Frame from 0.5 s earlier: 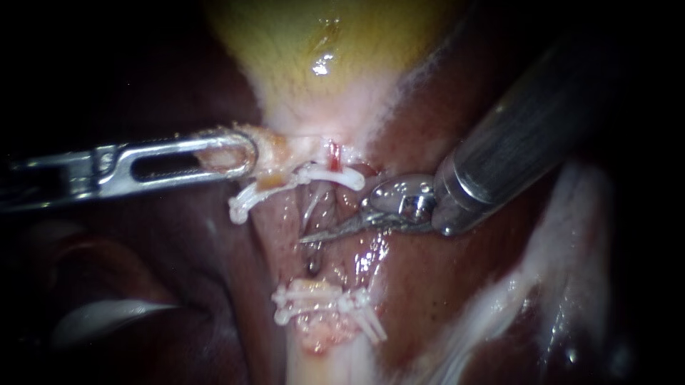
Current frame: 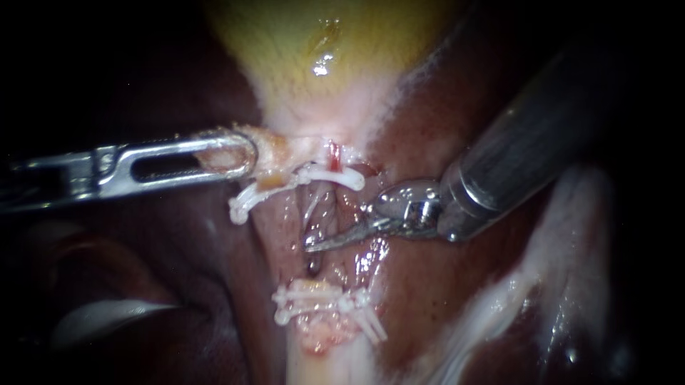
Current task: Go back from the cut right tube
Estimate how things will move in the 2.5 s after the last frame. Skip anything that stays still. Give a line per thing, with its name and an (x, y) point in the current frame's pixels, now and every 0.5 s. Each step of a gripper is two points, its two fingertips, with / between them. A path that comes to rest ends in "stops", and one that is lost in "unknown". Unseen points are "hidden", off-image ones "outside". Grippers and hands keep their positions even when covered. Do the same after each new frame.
left gripper: (257, 155)/(254, 147) (257, 155)/(254, 147) (256, 155)/(253, 147) (254, 154)/(251, 145) (272, 156)/(268, 148) (290, 159)/(286, 151)
right gripper: (305, 247)/(306, 250) (316, 236)/(323, 281) (338, 232)/(344, 286) (405, 207)/(409, 264) (435, 196)/(438, 255) (438, 196)/(441, 255)

